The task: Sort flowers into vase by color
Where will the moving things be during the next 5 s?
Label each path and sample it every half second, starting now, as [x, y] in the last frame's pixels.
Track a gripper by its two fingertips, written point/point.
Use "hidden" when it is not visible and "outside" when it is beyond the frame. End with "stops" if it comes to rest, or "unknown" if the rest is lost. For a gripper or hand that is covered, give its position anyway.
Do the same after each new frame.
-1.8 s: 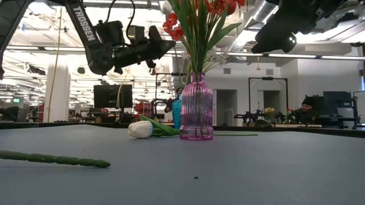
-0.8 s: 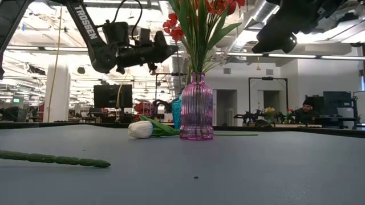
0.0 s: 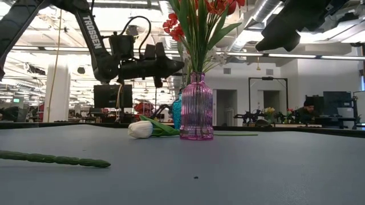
white tulip: [179, 69] [179, 83] stops
white tulip: [184, 130] [184, 130] [184, 130] [184, 130] [184, 130] [184, 130] [187, 130] [190, 118] [183, 82] [174, 47] [175, 35]
robot's left gripper: [184, 65]/[184, 64] [181, 73]/[181, 68] [175, 78]/[175, 72] [148, 78]/[148, 74] [144, 73]/[142, 69] [154, 61]/[152, 56] [154, 61]/[152, 55] [153, 55]/[151, 50] [139, 50]/[137, 43] [139, 54]/[141, 48] [157, 47]/[159, 42]
robot's right gripper: [264, 35]/[258, 49] [265, 35]/[259, 49] [262, 41]/[256, 56] [260, 77]/[257, 81] [247, 105]/[246, 105] [239, 132]/[237, 130] [243, 143]/[242, 143] [254, 133]/[254, 133] [230, 86]/[230, 87] [209, 65]/[209, 65] [208, 61]/[208, 61]

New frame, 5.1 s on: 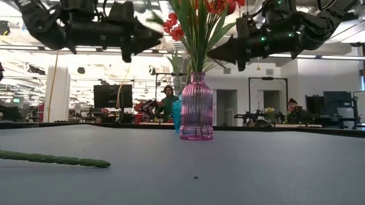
white tulip: [176, 33] [176, 32] [176, 31] [177, 28] [181, 24] [182, 23] [181, 23] [161, 24] [160, 33] [162, 33] [168, 46]
robot's left gripper: [160, 43]/[162, 38] [166, 34]/[168, 29] [168, 28]/[170, 23] [170, 34]/[173, 29] [171, 26]/[174, 21] [172, 21]/[173, 19] [173, 19]/[173, 19] [164, 25]/[164, 25] [162, 35]/[162, 35] [164, 31]/[164, 31] [169, 42]/[169, 42]
robot's right gripper: [207, 56]/[207, 56] [207, 54]/[207, 55] [207, 55]/[207, 55] [206, 50]/[206, 50] [205, 46]/[205, 46] [205, 44]/[205, 44] [205, 43]/[205, 46] [218, 56]/[218, 63] [220, 59]/[220, 67] stops

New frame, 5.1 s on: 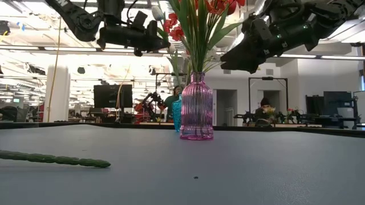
white tulip: [170, 49] [180, 67] [180, 73] [175, 80] stops
white flower sprig with thick green stem: [46, 158] [46, 158] [46, 158] [46, 158] [46, 158] [46, 158] [46, 158] [46, 158] [49, 144] [59, 78] [64, 56]
robot's left gripper: [170, 45]/[170, 45] [180, 62]/[181, 62] [178, 66]/[181, 65] [158, 59]/[160, 58] [125, 50]/[124, 45] [93, 53]/[79, 38] outside outside outside [40, 34]/[39, 33] [19, 53]/[18, 52]
robot's right gripper: [220, 59]/[220, 68] [221, 62]/[221, 70] [222, 63]/[222, 71] [222, 62]/[222, 70] [243, 47]/[241, 59] [268, 35]/[258, 52] [294, 33]/[279, 56] [311, 42]/[290, 70] outside/[301, 30] outside [136, 26]/[144, 34]

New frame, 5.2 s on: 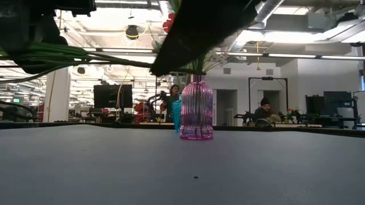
white flower sprig with thick green stem: [66, 58] [69, 50] [72, 42] [74, 35] hidden hidden hidden hidden [141, 8] [140, 15] [145, 27]
robot's left gripper: [19, 52]/[18, 52] [20, 51]/[19, 50] [34, 46]/[11, 24] outside outside outside outside outside outside [132, 10]/[132, 10] [153, 42]/[153, 42]
robot's right gripper: [157, 67]/[164, 68] [167, 77]/[169, 78] [176, 84]/[176, 84] [209, 66]/[208, 68] outside outside outside outside outside [217, 10]/[204, 45] [232, 27]/[231, 40]

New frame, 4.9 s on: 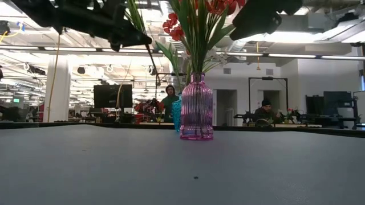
white flower sprig with thick green stem: [139, 23] [167, 38] [172, 37] [176, 39] [178, 49] [179, 58] [177, 64] [177, 68] [177, 71] [175, 72] [174, 74]
robot's left gripper: [151, 41]/[151, 41] [177, 56]/[177, 56] [181, 54]/[181, 54] [183, 54]/[183, 54] [186, 66]/[186, 66] [184, 71]/[184, 71] [181, 76]/[181, 76] [182, 82]/[182, 82] [182, 84]/[183, 84] [172, 82]/[173, 82] [150, 80]/[151, 79]
robot's right gripper: [238, 22]/[233, 39] [220, 48]/[224, 56] [225, 51]/[229, 56] [224, 52]/[228, 57] [224, 50]/[227, 56] [223, 49]/[227, 55] [222, 46]/[225, 54] [221, 44]/[224, 52] [221, 43]/[224, 52] [223, 45]/[226, 53] [228, 48]/[230, 55]

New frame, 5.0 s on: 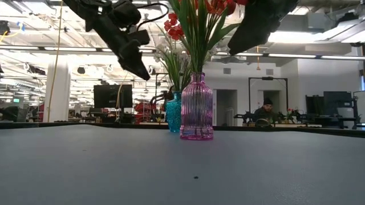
robot's left gripper: [150, 80]/[151, 79] [130, 64]/[131, 62] [125, 55]/[125, 52] [115, 49]/[114, 46] [109, 46]/[109, 46] [100, 53]/[100, 53] [92, 63]/[92, 63] [96, 68]/[96, 68] [95, 72]/[95, 72] stops
robot's right gripper: [228, 48]/[230, 55] [253, 36]/[252, 44] [280, 30]/[275, 38] [279, 51]/[275, 62] [276, 65]/[273, 70] [281, 78]/[281, 78] [280, 77]/[280, 77] [278, 79]/[278, 80] stops

